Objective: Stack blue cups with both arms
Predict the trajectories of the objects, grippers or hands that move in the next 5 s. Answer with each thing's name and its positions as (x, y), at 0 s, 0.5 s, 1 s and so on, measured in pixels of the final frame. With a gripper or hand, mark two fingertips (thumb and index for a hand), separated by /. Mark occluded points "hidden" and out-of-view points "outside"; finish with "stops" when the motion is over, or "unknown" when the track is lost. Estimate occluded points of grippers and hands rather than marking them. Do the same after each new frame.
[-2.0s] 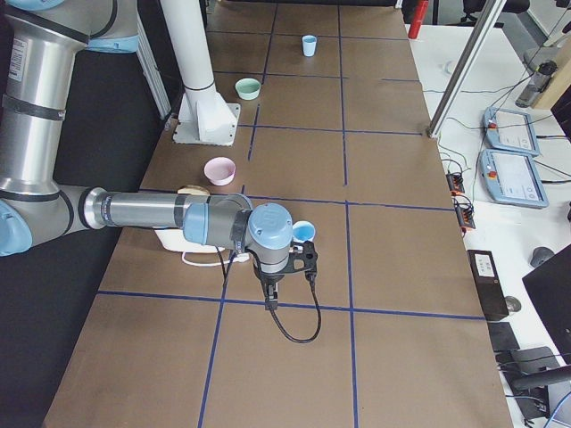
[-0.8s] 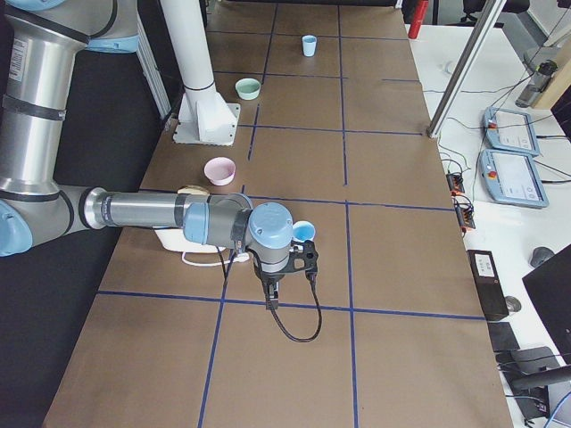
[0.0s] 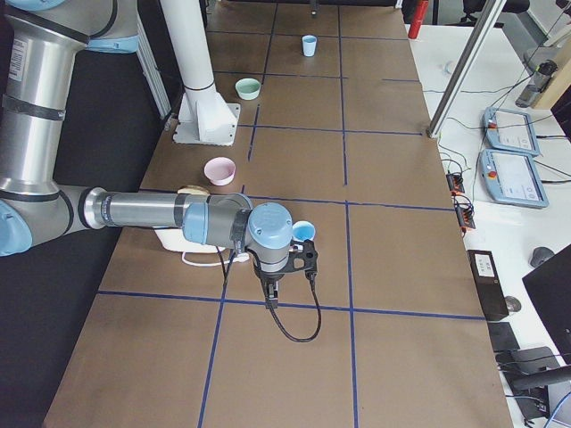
light blue cup: (309, 45) (309, 45) (309, 46) (311, 46) (312, 46) (315, 66) (316, 90) (307, 112) (304, 118) stops
human hand: outside outside (550, 256)/(545, 252) (544, 258)/(538, 252) (538, 259)/(530, 253) (543, 256)/(536, 247) (550, 252)/(544, 241) outside outside outside outside
robot's left gripper: (318, 13)/(316, 20) (312, 26)/(312, 33) (310, 36)/(309, 43) (310, 42)/(310, 46) (313, 45)/(313, 45) (323, 53)/(323, 53) (315, 89)/(315, 89) (305, 112)/(305, 112) (303, 114)/(304, 117) (306, 98)/(308, 109) (316, 59)/(313, 69)

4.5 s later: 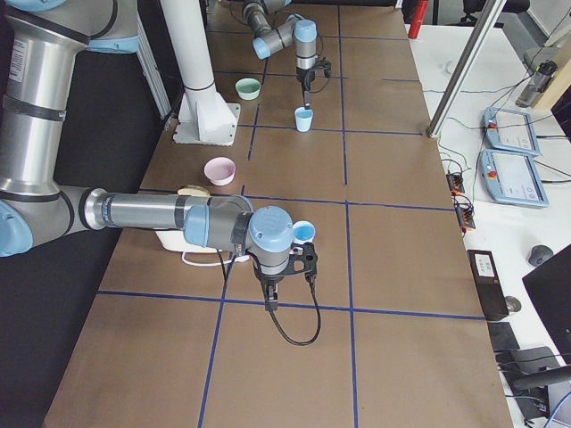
light blue cup: (303, 236) (303, 236) (303, 236) (303, 236) (303, 236) (303, 236) (303, 236) (303, 236) (303, 236) (309, 206) (316, 172)
robot's left gripper: (306, 99)/(308, 110) (315, 61)/(312, 71) (326, 16)/(320, 25) outside outside stops
robot's right gripper: (269, 270)/(270, 303) (271, 269)/(273, 301) (274, 266)/(277, 298) (286, 256)/(288, 287) (299, 234)/(298, 261) (301, 231)/(301, 256) (303, 233)/(303, 258) (304, 237)/(305, 259) (302, 243)/(303, 254) (304, 234)/(304, 234) (313, 188)/(313, 188)

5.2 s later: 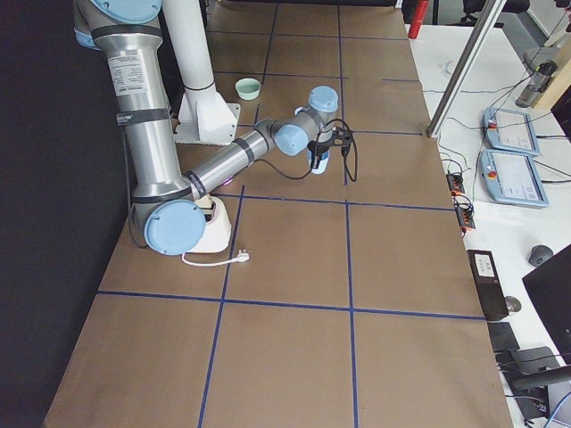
light blue cup: (319, 160) (312, 137) (306, 114) (304, 106) (304, 114) stops
robot's right gripper: (315, 168)/(315, 169) (310, 120)/(310, 120) (303, 107)/(303, 108) (298, 110)/(298, 111) (305, 105)/(299, 117) (329, 124)/(326, 140) (334, 181)/(338, 203) (301, 245)/(309, 273) (272, 271)/(276, 302) (264, 274)/(266, 306) (264, 274)/(267, 305)

